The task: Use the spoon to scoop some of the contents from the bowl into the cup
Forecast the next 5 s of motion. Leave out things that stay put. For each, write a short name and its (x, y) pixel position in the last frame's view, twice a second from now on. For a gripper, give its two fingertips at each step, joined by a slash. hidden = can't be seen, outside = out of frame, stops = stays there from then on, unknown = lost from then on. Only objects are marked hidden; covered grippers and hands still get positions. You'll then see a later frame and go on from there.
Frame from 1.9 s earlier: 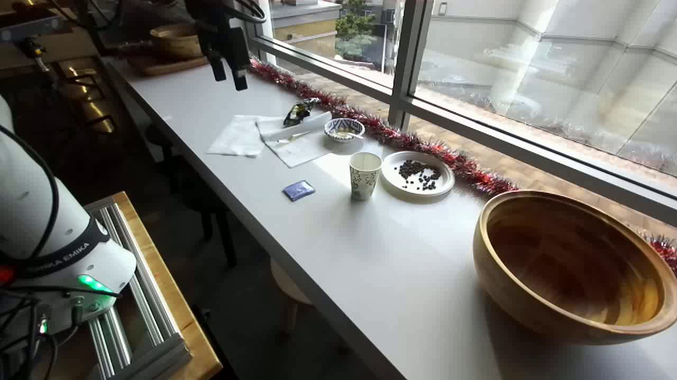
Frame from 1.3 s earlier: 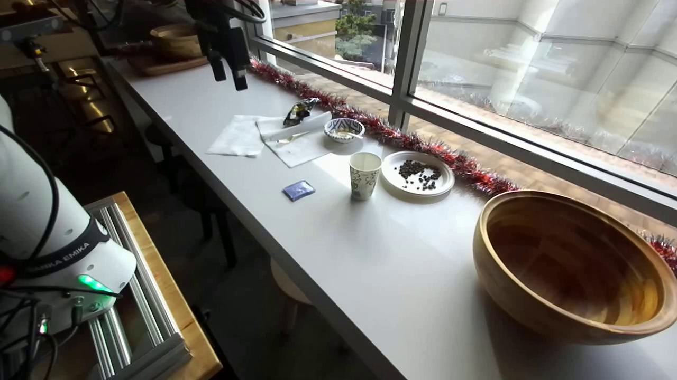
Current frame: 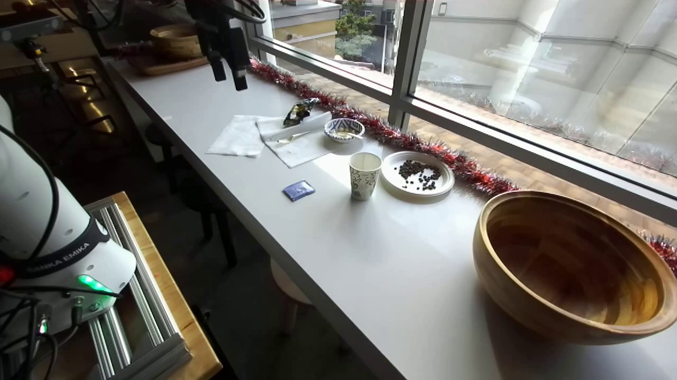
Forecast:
gripper: (243, 89)/(224, 81) (260, 106)/(251, 94) (294, 112)/(295, 98) (315, 110)/(324, 96) (317, 109)/(329, 96) (316, 109)/(329, 96) (320, 115)/(337, 104) (329, 132)/(346, 122) (335, 133)/(353, 124) (339, 135)/(354, 129) (343, 135)/(356, 130)

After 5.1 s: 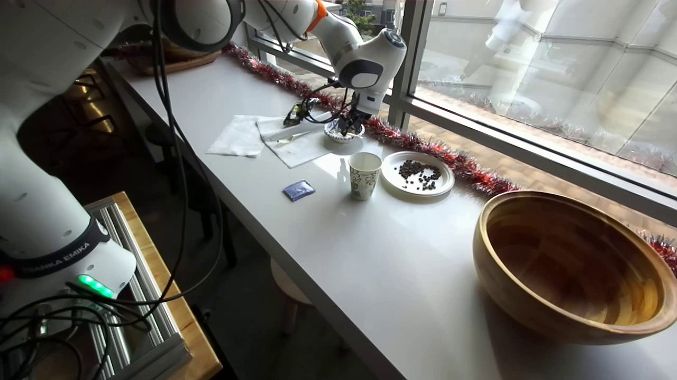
gripper: (344, 135)/(356, 130) (346, 135)/(352, 132) (345, 136)/(353, 133) (349, 137)/(352, 136) (350, 132)/(353, 131) (352, 129)/(355, 128) (354, 130)/(357, 129) (362, 131)/(364, 129) stops

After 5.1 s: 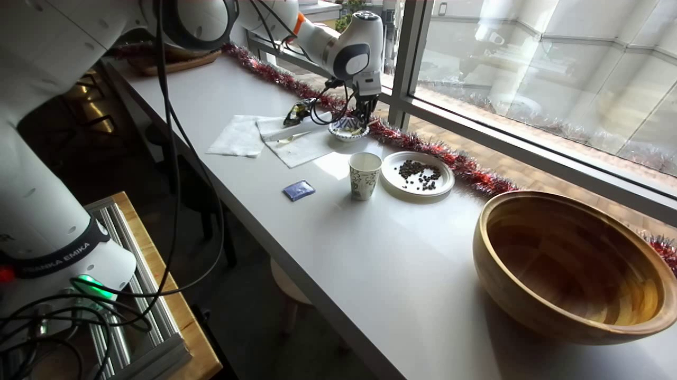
cream plastic spoon: (359, 129) (359, 129) (359, 128) (358, 128) (356, 129) (352, 131) (346, 133) (339, 135) stops
small blue and white patterned bowl: (349, 129) (349, 129) (351, 128) (353, 128) (351, 128) (349, 129) (344, 131) (337, 133) stops
gripper: (364, 127)/(366, 125) (363, 129)/(365, 127) (364, 129)/(367, 127) (365, 128)/(367, 127) (360, 130)/(362, 129) (355, 134)/(357, 133) (348, 138)/(351, 137) (341, 138)/(343, 137) stops

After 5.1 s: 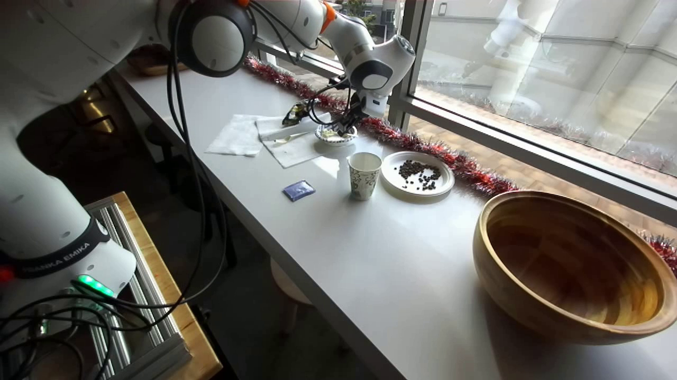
cream plastic spoon: (337, 135) (337, 124) (338, 114) (345, 110) (355, 114) (362, 120) (368, 129) (374, 138) (376, 148) (376, 156) (375, 158)
gripper: (341, 136)/(343, 135) (344, 129)/(347, 128) (339, 116)/(341, 114) (351, 114)/(353, 113) (362, 119)/(365, 118) (364, 120)/(366, 118) (368, 131)/(370, 130) (379, 142)/(382, 141) (384, 153)/(386, 152) (381, 161)/(383, 160) (379, 161)/(382, 161)

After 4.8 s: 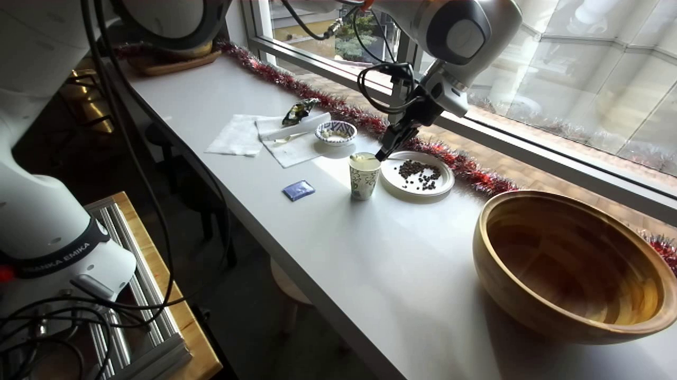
cream plastic spoon: (374, 157) (375, 160) (377, 155) (369, 134) (349, 112) (338, 113) (327, 117) (319, 129) (316, 139) (312, 150) (310, 157)
gripper: (379, 161)/(382, 161) (380, 162)/(383, 162) (382, 160)/(385, 160) (378, 135)/(380, 135) (351, 111)/(353, 109) (335, 113)/(337, 112) (336, 120)/(337, 118) (320, 132)/(322, 131) (314, 149)/(316, 148) (314, 157)/(316, 155) (315, 150)/(321, 141)

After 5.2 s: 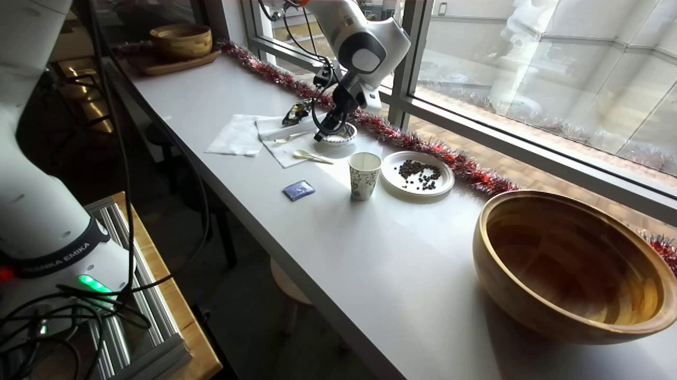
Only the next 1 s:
gripper: (317, 141)/(323, 130) (321, 121)/(321, 113) (330, 118)/(328, 113)

